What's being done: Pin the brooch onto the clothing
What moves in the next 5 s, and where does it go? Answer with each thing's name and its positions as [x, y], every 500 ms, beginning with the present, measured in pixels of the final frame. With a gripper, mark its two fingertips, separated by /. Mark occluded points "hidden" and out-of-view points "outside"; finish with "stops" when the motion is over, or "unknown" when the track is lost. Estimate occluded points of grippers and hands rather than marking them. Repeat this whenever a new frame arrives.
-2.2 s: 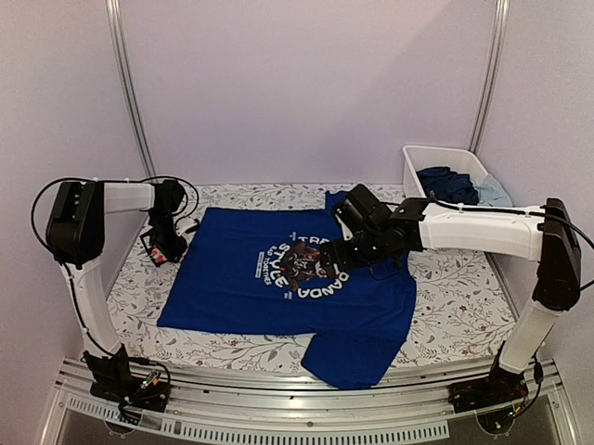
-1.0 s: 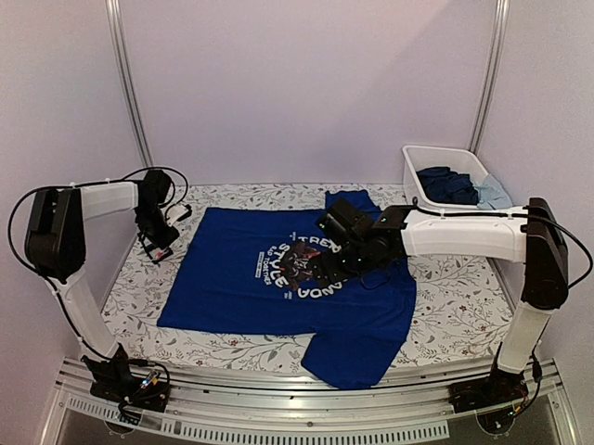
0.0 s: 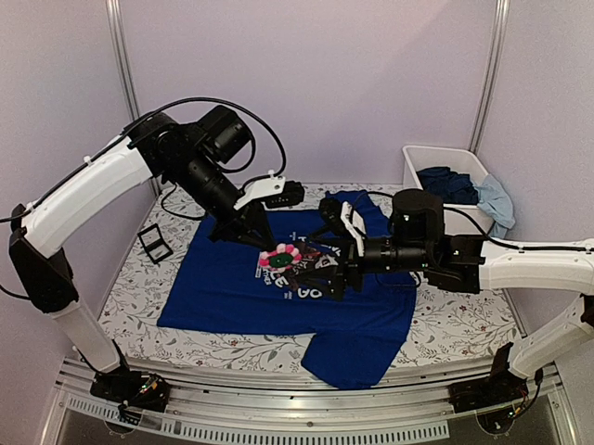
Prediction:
pink flower brooch: [279, 259] [280, 260] [276, 358] [275, 361] [276, 361] [283, 363] [287, 340] [297, 263] [298, 204] [298, 198] [298, 212]
robot's left gripper: [274, 250]/[274, 250] [282, 249]/[282, 249] [276, 262]/[276, 264] [254, 340]/[244, 364] [282, 346]/[265, 366] [279, 354]/[273, 360] [276, 356]/[273, 358] [285, 278]/[285, 281] [289, 213]/[290, 214] [290, 214]/[291, 216] [276, 221]/[282, 242]
robot's right gripper: [295, 279]/[306, 239] [291, 270]/[294, 257] [290, 269]/[293, 261] [311, 284]/[318, 278] [326, 285]/[335, 282] [328, 288]/[337, 285] [329, 287]/[338, 284] [346, 255]/[357, 255] [296, 220]/[313, 220] [298, 212]/[301, 212] [309, 220]/[310, 220]

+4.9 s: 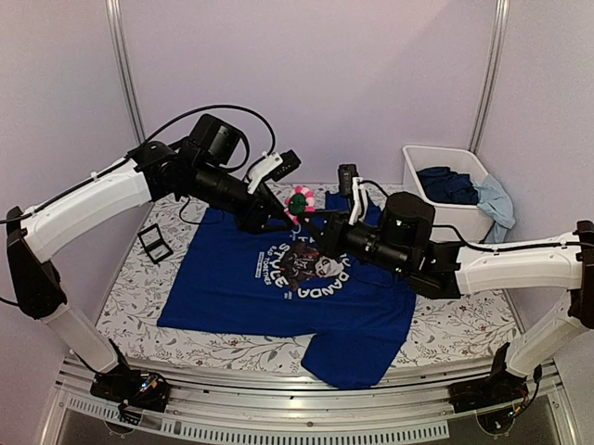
pink flower brooch: [299, 202] [297, 239] [294, 269] [294, 275] [292, 271] [292, 258] [300, 261] [300, 261] [300, 262] [302, 264] [303, 266]
robot's left gripper: [287, 216]/[293, 228] [260, 217]/[257, 248] [284, 253]/[277, 276] [285, 264]/[282, 273] [280, 276]/[280, 276] [283, 260]/[283, 260] [290, 259]/[290, 259] [290, 258]/[290, 258] [290, 259]/[290, 259] [292, 260]/[292, 260] [295, 265]/[295, 265]
robot's right gripper: [301, 215]/[301, 215] [312, 262]/[313, 261] [303, 280]/[303, 280] [302, 281]/[302, 280] [305, 289]/[311, 276] [308, 282]/[325, 254] [302, 285]/[320, 246] [301, 281]/[319, 243] [300, 272]/[320, 236] [298, 270]/[317, 234] [296, 272]/[315, 236]

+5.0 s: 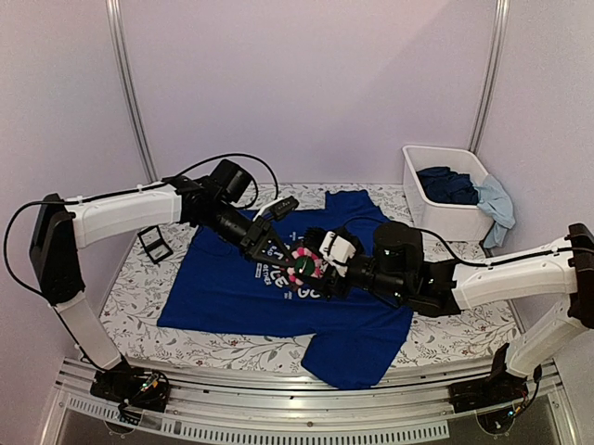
pink flower brooch: [303, 266] [304, 270] [305, 275] [306, 280] [305, 278] [303, 279] [311, 273] [324, 264] [330, 261] stops
robot's left gripper: [295, 265]/[295, 265] [296, 274]/[296, 274] [296, 279]/[296, 279] [296, 277]/[296, 277] [294, 275]/[294, 275] [293, 276]/[293, 276] [276, 262]/[281, 260] [272, 245]/[268, 267] [320, 257]/[318, 274] [327, 260]/[325, 274] [329, 263]/[328, 267]
robot's right gripper: [296, 272]/[315, 237] [298, 281]/[315, 245] [301, 281]/[319, 244] [318, 276]/[332, 266] [310, 284]/[316, 281] [307, 280]/[307, 280] [315, 275]/[316, 275] [335, 261]/[335, 261] stops

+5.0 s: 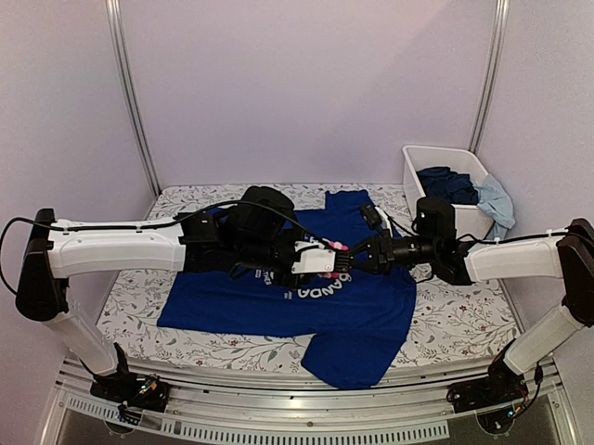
robot's left gripper: [329, 263]/[328, 267] [333, 251]/[333, 255] [334, 253]/[334, 260] [324, 250]/[328, 280] [315, 252]/[323, 274] [325, 252]/[329, 260] [330, 255]/[332, 258] [332, 258]/[333, 258] stops

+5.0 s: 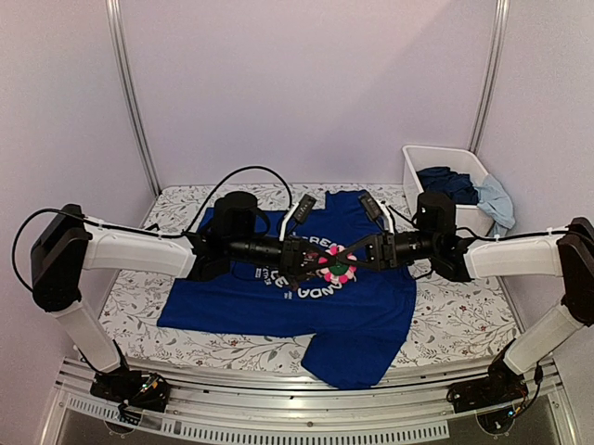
pink flower brooch: [338, 265] [339, 267] [340, 269] [340, 272] [340, 274] [339, 278] [339, 280] [349, 282] [354, 281] stops
robot's left gripper: [334, 261]/[335, 261] [335, 263]/[336, 264] [336, 265]/[337, 266] [337, 269]/[337, 269] [337, 271]/[337, 272] [336, 275]/[337, 276] [336, 278]/[336, 280] [348, 280]/[348, 281] [349, 276]/[349, 278] stops
robot's right gripper: [338, 258]/[337, 257] [338, 260]/[337, 259] [338, 261]/[338, 261] [338, 265]/[338, 264] [338, 266]/[337, 266] [337, 269]/[337, 269] [332, 271]/[334, 270] [339, 261]/[339, 255] [353, 263]/[351, 255] [359, 277]/[359, 267] [355, 273]/[355, 267]

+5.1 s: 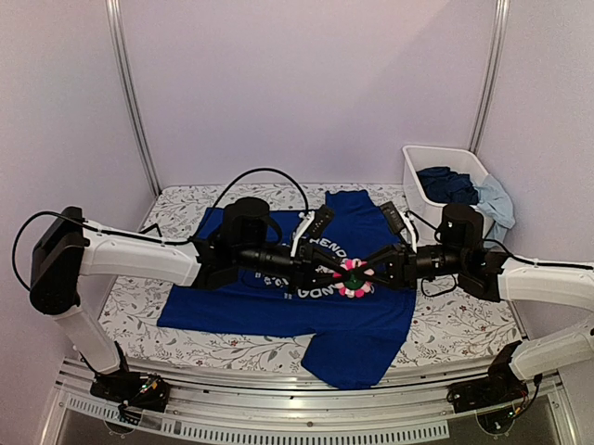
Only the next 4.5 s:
pink flower brooch: [354, 278] [352, 280] [353, 278] [354, 277] [353, 278] [370, 262] [377, 262] [377, 269] stops
robot's left gripper: [350, 275]/[350, 276] [348, 277]/[348, 278] [349, 275]/[349, 276] [349, 274]/[349, 275] [348, 275]/[348, 277] [336, 273]/[341, 297] [341, 294]/[340, 307] [338, 298]/[335, 312] [341, 291]/[339, 307] [344, 284]/[344, 298]
robot's right gripper: [355, 272]/[355, 267] [350, 276]/[350, 273] [359, 272]/[358, 266] [354, 275]/[354, 269] [352, 277]/[352, 276] [368, 263]/[369, 264] [376, 258]/[377, 259] [375, 268]/[377, 269] [373, 267]/[374, 268] [371, 270]/[372, 271]

